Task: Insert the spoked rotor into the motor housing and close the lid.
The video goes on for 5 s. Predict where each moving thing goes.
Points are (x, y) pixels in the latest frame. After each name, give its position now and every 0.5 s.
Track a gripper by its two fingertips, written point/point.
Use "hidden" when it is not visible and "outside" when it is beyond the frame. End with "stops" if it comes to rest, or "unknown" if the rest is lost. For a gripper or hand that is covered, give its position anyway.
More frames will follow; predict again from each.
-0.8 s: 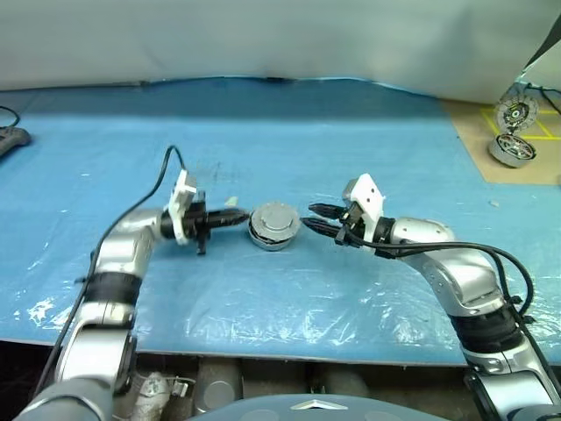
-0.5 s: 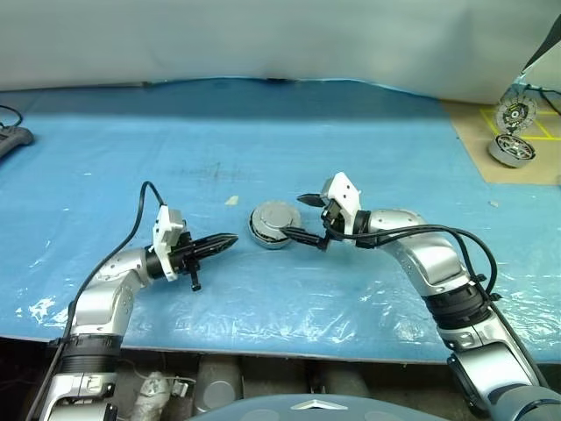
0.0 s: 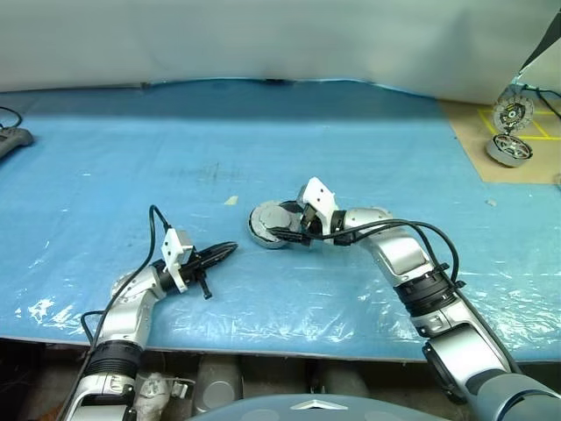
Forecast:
round silver motor lid: (274, 219) (270, 219) (267, 217) (272, 223) (277, 227) (278, 227) (282, 228) (285, 228) (284, 226) (282, 217) (280, 195)
round silver motor housing: (273, 227) (269, 226) (267, 223) (272, 229) (277, 233) (278, 233) (282, 234) (285, 234) (284, 232) (282, 223) (280, 200)
left gripper: (237, 244)/(237, 246) (239, 248)/(238, 251) (239, 248)/(238, 251) (252, 226)/(251, 229) (261, 218)/(260, 221) (261, 223)/(260, 226) (265, 226)/(265, 229) (269, 228)/(267, 230) (269, 228)/(267, 230) (265, 222)/(263, 226) (260, 210)/(258, 215)
right gripper: (266, 230)/(279, 205) (262, 230)/(274, 204) (259, 227)/(271, 202) (264, 233)/(276, 207) (268, 239)/(279, 211) (267, 240)/(280, 210) (278, 214)/(295, 191) (297, 222)/(307, 218) (293, 236)/(298, 243) (287, 228)/(292, 237) (287, 209)/(291, 219)

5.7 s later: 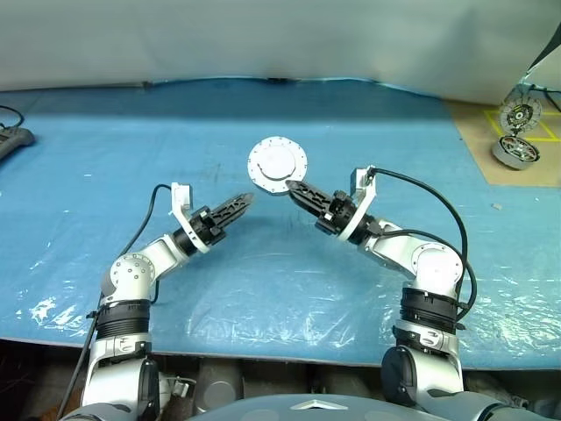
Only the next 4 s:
round silver motor lid: (277, 164) (277, 168) (276, 173) (263, 174) (234, 166) (203, 172) (190, 179) (178, 179) (178, 179)
round silver motor housing: (277, 168) (277, 172) (276, 176) (263, 177) (235, 169) (204, 175) (191, 183) (179, 183) (179, 183)
left gripper: (252, 194)/(251, 200) (267, 178)/(264, 188) (279, 165)/(275, 178) (269, 160)/(266, 173) (239, 154)/(237, 167) (208, 161)/(207, 175) (188, 168)/(186, 183) (174, 173)/(182, 185) (188, 180)/(214, 184)
right gripper: (286, 182)/(290, 193) (286, 185)/(290, 196) (285, 189)/(289, 199) (286, 190)/(292, 200) (295, 182)/(301, 193) (300, 185)/(306, 196) (296, 206)/(302, 214) (303, 206)/(315, 208) (318, 205)/(341, 198)

